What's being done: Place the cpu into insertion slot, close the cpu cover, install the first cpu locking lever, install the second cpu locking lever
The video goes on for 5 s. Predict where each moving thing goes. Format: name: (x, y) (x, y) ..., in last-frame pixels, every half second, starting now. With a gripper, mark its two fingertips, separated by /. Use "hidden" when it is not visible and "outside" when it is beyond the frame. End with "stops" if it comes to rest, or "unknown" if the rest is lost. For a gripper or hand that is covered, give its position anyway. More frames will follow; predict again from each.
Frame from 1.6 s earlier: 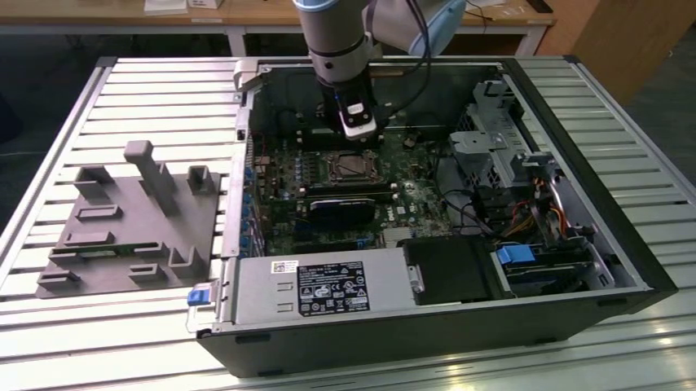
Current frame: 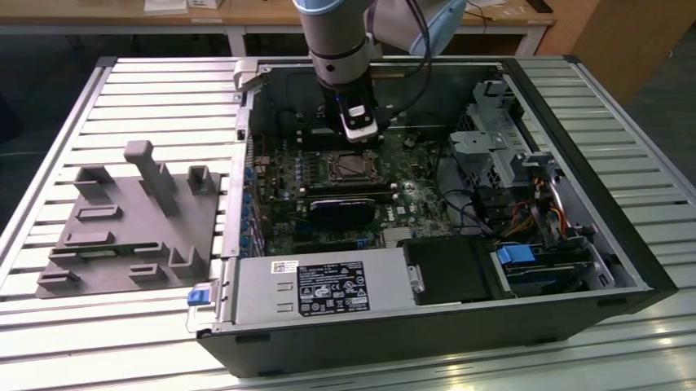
gripper: (360, 152)/(360, 152) (360, 152)/(360, 152) (360, 151)/(360, 151) (360, 149)/(360, 149) (361, 147)/(360, 147) (360, 148)/(360, 148) (355, 150)/(355, 150) (355, 153)/(355, 153) (355, 157)/(355, 157) (357, 163)/(356, 163) (357, 168)/(357, 168)

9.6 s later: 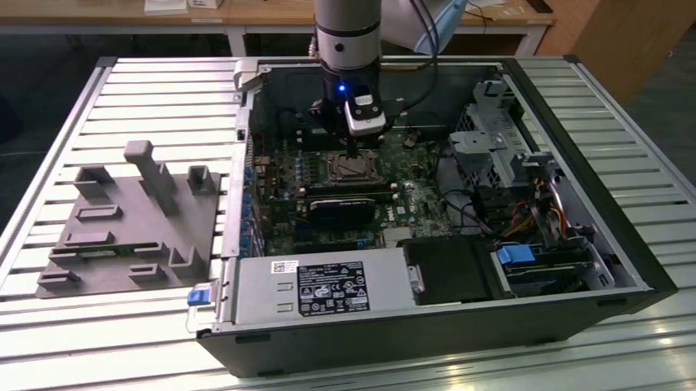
gripper: (354, 160)/(354, 160) (354, 163)/(354, 163) (355, 167)/(355, 167) (355, 168)/(355, 168) (356, 168)/(356, 168) (357, 172)/(357, 172) (357, 176)/(357, 176) (356, 177)/(356, 177) stops

